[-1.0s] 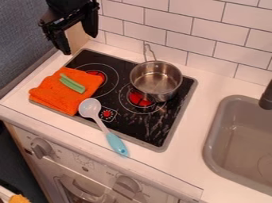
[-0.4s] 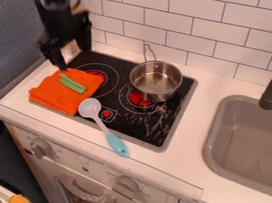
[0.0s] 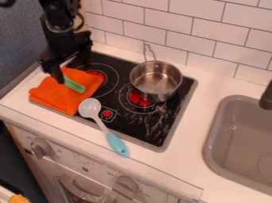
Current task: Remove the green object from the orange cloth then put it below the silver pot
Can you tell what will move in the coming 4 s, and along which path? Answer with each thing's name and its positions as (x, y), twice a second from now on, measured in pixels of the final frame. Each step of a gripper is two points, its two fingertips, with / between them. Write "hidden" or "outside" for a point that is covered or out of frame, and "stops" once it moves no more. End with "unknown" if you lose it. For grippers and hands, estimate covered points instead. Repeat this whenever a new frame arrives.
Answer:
green celery stick: (72, 83) (72, 83) (69, 84) (66, 81) (75, 71) (91, 70) (119, 111) (125, 116) (126, 117)
black robot gripper: (61, 82)/(85, 63) (62, 92)/(82, 80) (65, 90)/(76, 83) (65, 85)/(72, 80) (75, 74)/(81, 70) (91, 72)/(96, 67) (117, 113)/(122, 108) (121, 119)/(126, 114) (116, 125)/(133, 111)

